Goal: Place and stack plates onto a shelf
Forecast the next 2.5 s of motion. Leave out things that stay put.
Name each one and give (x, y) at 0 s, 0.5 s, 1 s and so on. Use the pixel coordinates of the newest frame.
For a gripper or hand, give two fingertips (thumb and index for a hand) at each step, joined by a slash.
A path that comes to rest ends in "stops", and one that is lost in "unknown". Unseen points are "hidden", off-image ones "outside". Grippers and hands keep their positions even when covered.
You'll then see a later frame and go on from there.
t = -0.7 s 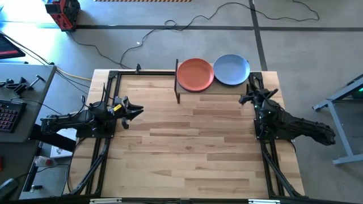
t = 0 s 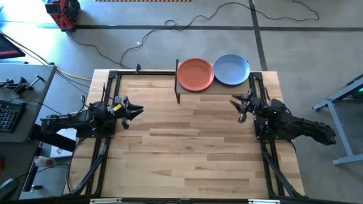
human hand: outside outside outside outside (6, 172)/(16, 171) (5, 184)/(14, 181)
robot's right gripper: (231, 98)/(232, 94) (227, 107)/(228, 103) stops

